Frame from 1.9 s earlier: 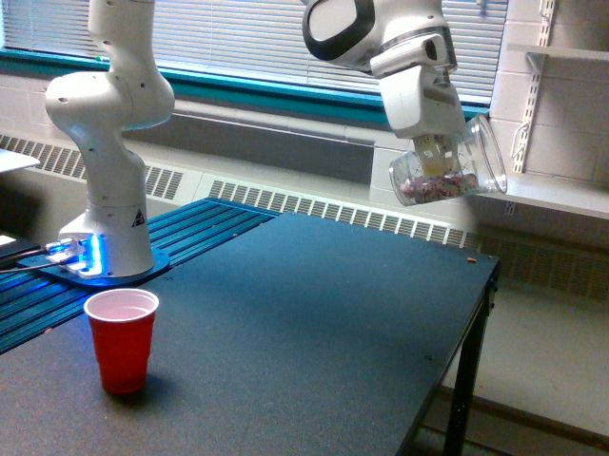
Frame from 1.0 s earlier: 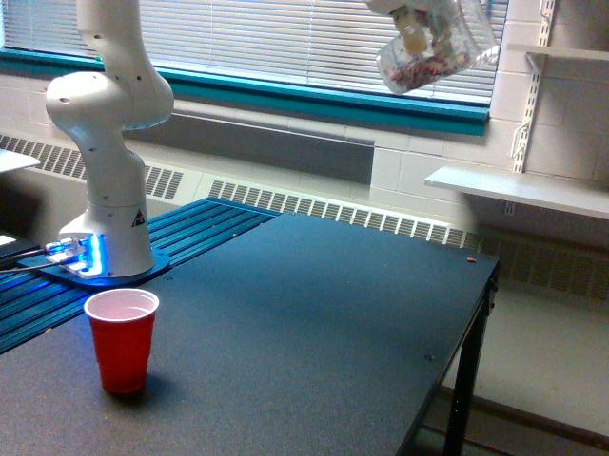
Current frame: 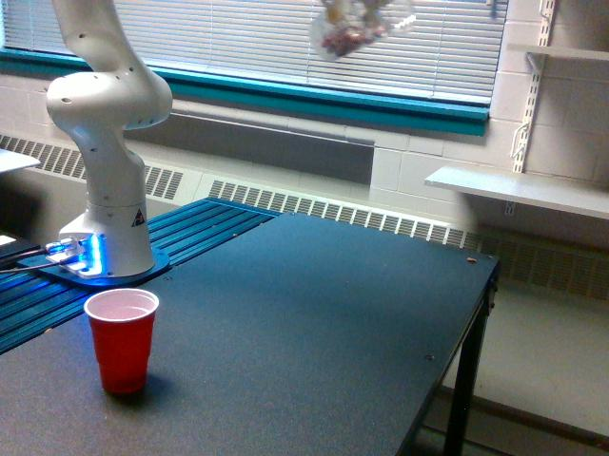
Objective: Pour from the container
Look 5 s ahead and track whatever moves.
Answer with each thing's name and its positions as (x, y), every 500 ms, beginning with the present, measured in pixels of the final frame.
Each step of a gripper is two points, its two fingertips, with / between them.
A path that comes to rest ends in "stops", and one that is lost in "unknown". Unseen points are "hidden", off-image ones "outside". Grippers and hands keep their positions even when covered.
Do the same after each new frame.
clear plastic cup: (362, 17) (308, 34) (261, 56) (229, 85) (208, 111) (200, 135) (181, 149) (146, 153) (123, 162) (121, 178) (118, 195)
small colorful candies: (350, 39) (298, 57) (254, 79) (225, 105) (204, 126) (195, 148) (174, 161) (141, 166) (121, 173) (119, 187) (116, 200)
gripper: (352, 24)/(356, 25) (291, 48)/(296, 48) (253, 64)/(258, 64) (218, 98)/(224, 98) (201, 116)/(206, 116) (193, 138)/(199, 138) (178, 158)/(184, 158) (136, 141)/(142, 141) (107, 163)/(113, 163) (109, 183)/(115, 182) (117, 195)/(123, 194)

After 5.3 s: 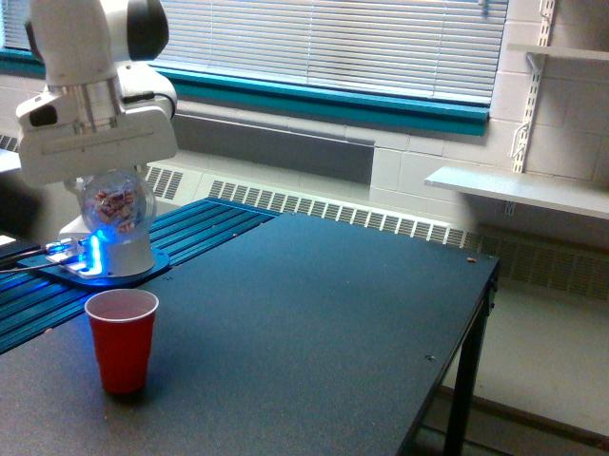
clear plastic cup: (117, 205) (122, 216) (127, 227) (129, 225) (132, 223) (135, 221) (125, 221) (115, 230) (131, 238) (141, 242) (146, 244)
small colorful candies: (115, 208) (119, 218) (123, 229) (125, 228) (127, 227) (128, 226) (120, 224) (112, 232) (132, 263) hidden hidden
red plastic cup: (122, 340) (122, 340) (122, 340) (124, 343) (127, 346) (129, 349) stops
gripper: (109, 200)/(115, 198) (109, 217)/(115, 216) (118, 220)/(123, 219) (128, 218)/(133, 217) (125, 219)/(130, 217) (127, 213)/(132, 211) (118, 212)/(124, 210) (106, 218)/(112, 216) (127, 227)/(133, 225) (128, 230)/(134, 228) (137, 231)/(143, 229)

